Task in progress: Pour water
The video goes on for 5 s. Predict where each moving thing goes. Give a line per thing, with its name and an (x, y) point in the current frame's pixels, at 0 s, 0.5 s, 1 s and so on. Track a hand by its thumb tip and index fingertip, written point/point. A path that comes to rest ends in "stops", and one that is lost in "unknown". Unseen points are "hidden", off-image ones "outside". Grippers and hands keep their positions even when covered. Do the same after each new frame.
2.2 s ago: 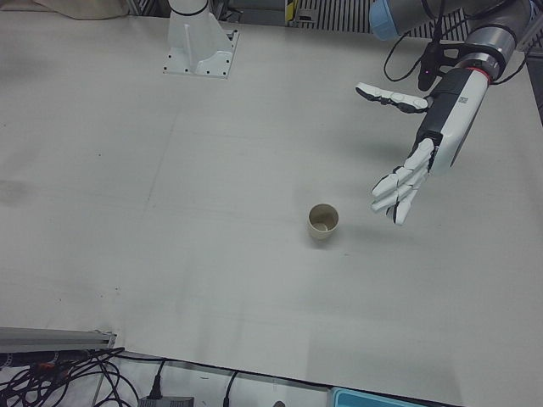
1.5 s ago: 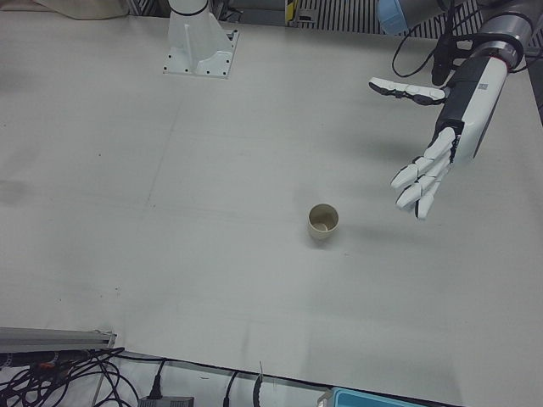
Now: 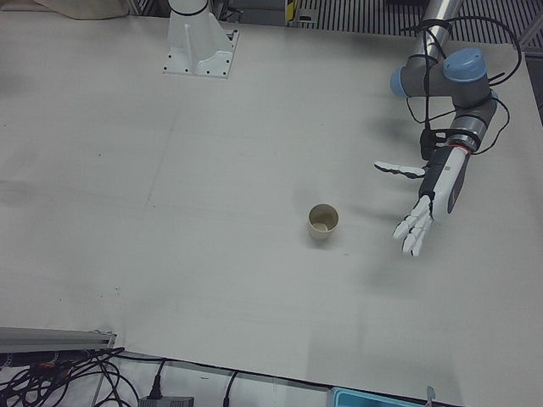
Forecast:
grey reacher grabber tool: (430, 400) (335, 396) (257, 391) (274, 384) (288, 378) (294, 377) stops
right robot hand: (375, 165)/(395, 237) (355, 178)/(370, 250) (339, 190)/(349, 262) (339, 190)/(348, 261) (336, 192)/(343, 262) (324, 196)/(329, 266) (320, 195)/(322, 263) (316, 194)/(315, 260) (313, 194)/(309, 256) (312, 197)/(306, 252) (311, 200)/(303, 247)

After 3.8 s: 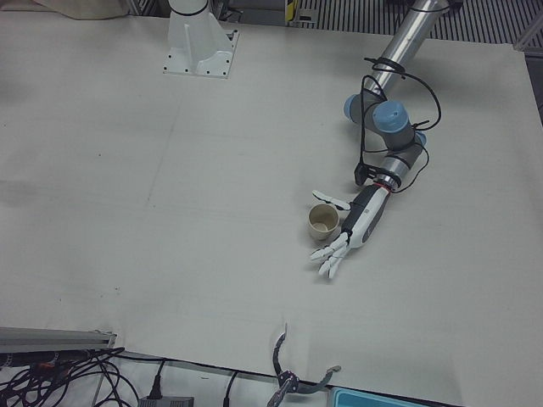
beige cup: (323, 221) (323, 221) (323, 221) (323, 221) (322, 220) (321, 220) (323, 220) (326, 218) (327, 212) (328, 206) (337, 202)
right robot hand: (314, 193)/(311, 258) (312, 196)/(307, 254) (311, 199)/(304, 250) (311, 199)/(306, 233) (309, 198)/(306, 228) (307, 197)/(305, 227) (307, 203)/(307, 228) (308, 205)/(309, 226) (308, 199)/(308, 220) (307, 193)/(308, 215) (317, 191)/(317, 209)

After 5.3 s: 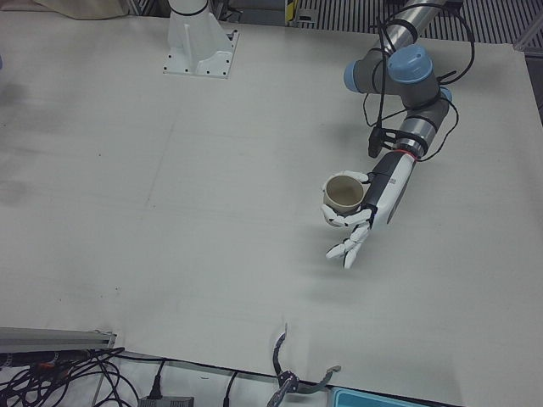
beige cup: (343, 200) (342, 195) (342, 190) (343, 188) (343, 187) (343, 186) (343, 186) (341, 184) (338, 182) (336, 180) (334, 178)
right robot hand: (323, 189)/(322, 206) (323, 183)/(322, 200) (322, 178)/(321, 195) (324, 176)/(321, 193) (325, 175)/(322, 191) (324, 174)/(322, 190) (324, 173)/(321, 189) (322, 171)/(319, 187) (319, 169)/(316, 184) (318, 167)/(313, 182) (317, 166)/(311, 180)

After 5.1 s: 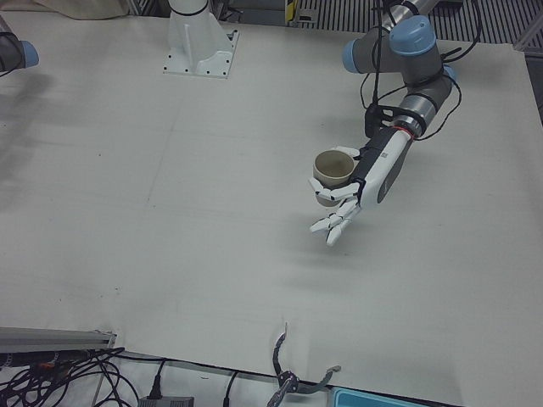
beige cup: (333, 177) (339, 173) (345, 168) (351, 163) (358, 157) (365, 151) (371, 146) (378, 146) (384, 145) (385, 148) (386, 150)
right robot hand: (316, 165)/(311, 180) (322, 160)/(317, 175) (327, 156)/(323, 169) (333, 150)/(330, 164) (339, 144)/(336, 157) (344, 139)/(342, 151) (350, 134)/(349, 146) (356, 133)/(356, 145) (362, 133)/(363, 145) (362, 136)/(364, 148) (363, 137)/(365, 149)

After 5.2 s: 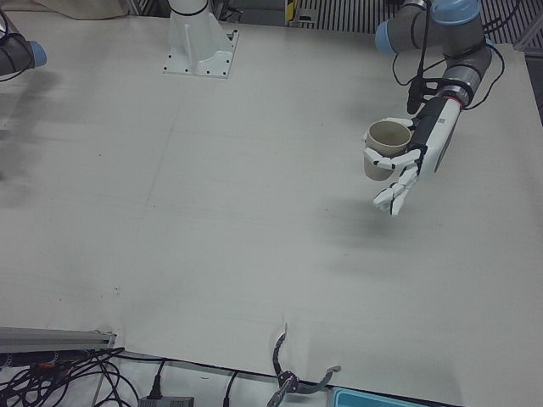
beige cup: (386, 150) (386, 150) (386, 150) (385, 149) (376, 150) (367, 150) (300, 151) (255, 146) (218, 138) (189, 131) (186, 129)
right robot hand: (364, 137)/(366, 149) (364, 137)/(365, 149) (364, 137)/(366, 149) (363, 137)/(364, 148) (355, 137)/(354, 148) (347, 137)/(344, 148) (281, 138)/(273, 148) (237, 131)/(228, 140) (202, 122)/(191, 130) (173, 115)/(162, 122) (170, 113)/(159, 120)

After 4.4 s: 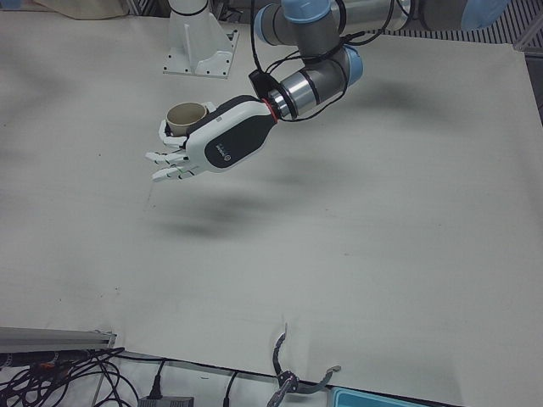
beige cup: (190, 131) (187, 130) (183, 128) (178, 128) (163, 126) (127, 116) (90, 107) stops
white cup: hidden hidden hidden hidden hidden hidden (3, 61) (4, 54) (6, 48) hidden hidden
right robot hand: (174, 115)/(163, 122) (171, 113)/(160, 121) (167, 112)/(157, 119) (163, 112)/(152, 120) (148, 111)/(137, 119) (112, 103)/(101, 110) (77, 95)/(65, 101) (74, 96)/(62, 102) stops
left robot hand: outside outside outside outside outside outside (6, 84)/(0, 86) (8, 77)/(0, 80) (11, 71)/(0, 74) outside outside

